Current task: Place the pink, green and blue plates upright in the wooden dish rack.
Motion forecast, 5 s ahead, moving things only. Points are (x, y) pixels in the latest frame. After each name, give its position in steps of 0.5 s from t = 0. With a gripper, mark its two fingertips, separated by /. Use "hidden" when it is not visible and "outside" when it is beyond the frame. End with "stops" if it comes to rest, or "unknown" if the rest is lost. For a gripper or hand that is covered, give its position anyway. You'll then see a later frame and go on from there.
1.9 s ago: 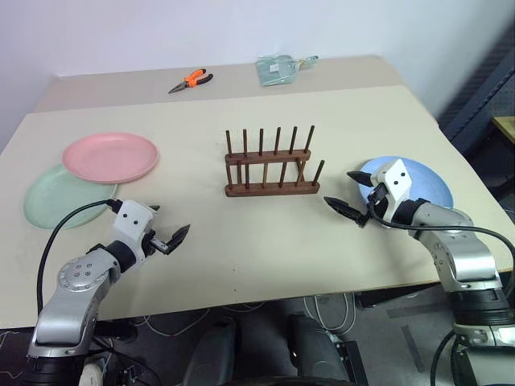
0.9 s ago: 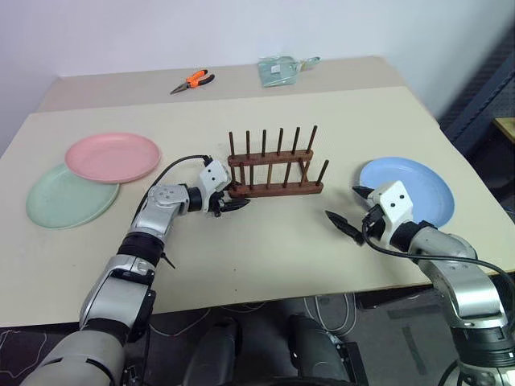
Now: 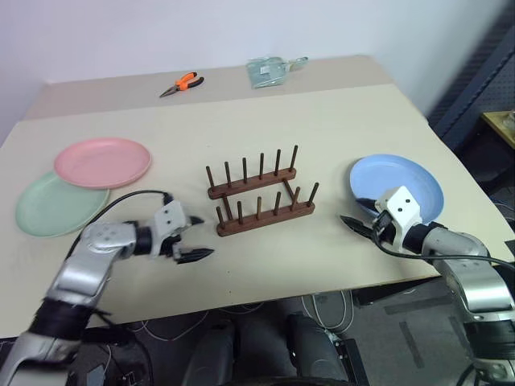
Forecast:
wooden dish rack: (260, 197) (264, 186) (267, 176) (269, 171) stops
pink plate: (111, 157) (111, 157) (111, 157) (111, 157) (111, 157) (119, 153) (132, 135) (149, 106) (202, 84) (251, 91) (289, 91)
left gripper: (215, 250)/(204, 221) (210, 228)/(193, 208) (205, 207)/(182, 195) (113, 155)/(103, 160) (85, 168)/(79, 177) (83, 171)/(79, 177) (94, 146)/(93, 152) (116, 116)/(119, 124) (163, 84)/(167, 93) (217, 88)/(218, 96) (241, 104)/(230, 102)
right gripper: (340, 216)/(355, 199) (315, 219)/(329, 200) (291, 222)/(303, 201) (273, 226)/(287, 199) (269, 224)/(284, 195) (272, 227)/(288, 200) (276, 217)/(293, 186) (281, 198)/(301, 160) (274, 171)/(294, 124) (266, 144)/(276, 133) (281, 120)/(290, 124)

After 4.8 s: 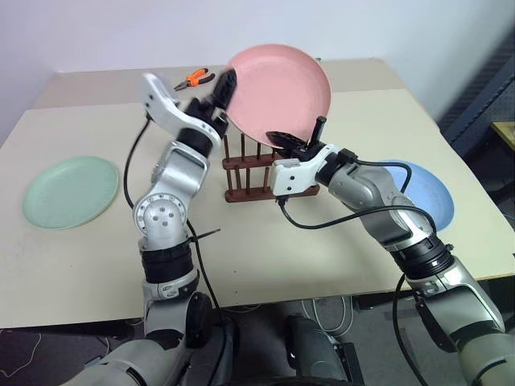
pink plate: (277, 96) (307, 84) (324, 98) (318, 126) (313, 137) stops
green plate: (72, 191) (72, 191) (72, 191) (72, 191) (72, 191) (73, 183) (143, 121) (223, 78) (250, 75) (254, 80) (263, 105)
left gripper: (234, 69)/(228, 76) (250, 157)/(234, 141) (267, 196)/(247, 170) (262, 196)/(242, 168) (125, 192)/(113, 185) (48, 203)/(43, 209) (107, 145)/(107, 152) (171, 91)/(173, 98) (126, 47)/(108, 60) (150, 112)/(122, 112) (222, 194)/(200, 181)
right gripper: (266, 133)/(272, 138) (303, 99)/(316, 102) (322, 97)/(336, 101) (324, 108)/(350, 104) (285, 148)/(310, 112) (249, 189)/(267, 138) (240, 189)/(255, 139) (240, 152)/(250, 134) (241, 129)/(245, 134) (246, 112)/(260, 114) (258, 113)/(277, 113)

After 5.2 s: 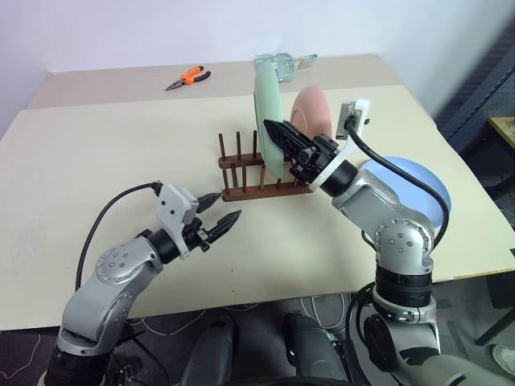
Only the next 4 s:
green plate: (269, 119) (273, 136) stops
blue plate: (406, 194) (406, 194) (406, 194) (412, 190) (360, 47) (254, 88) (236, 133) (237, 141) (233, 143)
left gripper: (241, 210)/(221, 194) (256, 214)/(236, 196) (264, 212)/(244, 194) (267, 211)/(249, 193) (231, 203)/(212, 188) (216, 206)/(195, 193) (223, 209)/(203, 194) (220, 210)/(200, 196) (212, 212)/(192, 199)
right gripper: (264, 120)/(281, 121) (265, 120)/(290, 102) (336, 192)/(358, 171) (369, 201)/(380, 192) (358, 40)/(375, 39) (252, 59)/(268, 60) (228, 92)/(240, 92) (313, 74)/(338, 68) (371, 134)/(402, 121)

